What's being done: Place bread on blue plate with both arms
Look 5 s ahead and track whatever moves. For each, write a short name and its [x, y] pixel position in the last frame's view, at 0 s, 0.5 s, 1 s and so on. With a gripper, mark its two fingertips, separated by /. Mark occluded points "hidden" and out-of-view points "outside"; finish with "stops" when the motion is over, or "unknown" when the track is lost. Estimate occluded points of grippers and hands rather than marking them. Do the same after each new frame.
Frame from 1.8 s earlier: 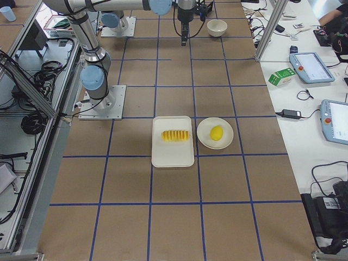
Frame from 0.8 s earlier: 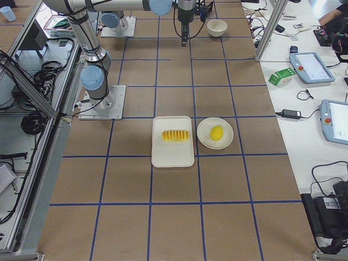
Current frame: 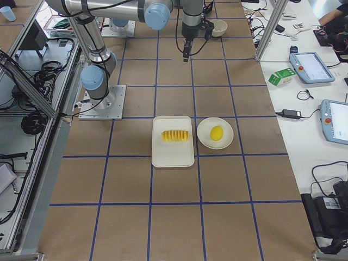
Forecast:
yellow ridged bread: [175, 135] [175, 135] [175, 135] [175, 135] [175, 135] [175, 135] [174, 135] [178, 122] [182, 107] [186, 92] [186, 81]
blue plate: hidden hidden hidden hidden hidden hidden hidden hidden hidden [180, 5] [183, 19]
robot's left gripper: outside outside outside outside outside outside outside outside outside outside [193, 18]/[193, 18]
robot's right gripper: [189, 51]/[186, 63] [184, 81]/[180, 95] [181, 108]/[179, 121] [178, 120]/[176, 133] [179, 126]/[177, 139] [178, 129]/[176, 142] [177, 131]/[175, 141] [176, 127]/[175, 131] [182, 110]/[181, 112] [187, 92]/[187, 93] [190, 76]/[189, 78]

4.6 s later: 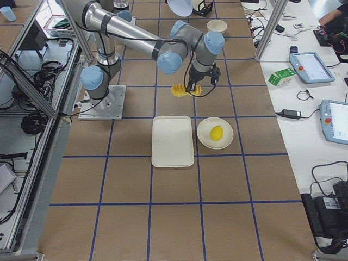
yellow ridged bread: [186, 90] [186, 80] [186, 69] [185, 59] [185, 56] [185, 53] [186, 50] [187, 52] stops
blue plate: [180, 5] [183, 21] [186, 38] [190, 54] stops
robot's left gripper: outside [194, 20]/[194, 20] [192, 39]/[192, 39] [192, 37]/[193, 39] [193, 12]/[194, 17] outside outside stops
robot's right gripper: [188, 90]/[187, 92] [190, 75]/[190, 76] [189, 66]/[189, 67] [187, 59]/[187, 60] [189, 52]/[189, 53] [188, 49]/[188, 50] [187, 49]/[187, 50] [187, 51]/[187, 52] [192, 48]/[192, 55] [194, 44]/[193, 54] [196, 46]/[194, 56]

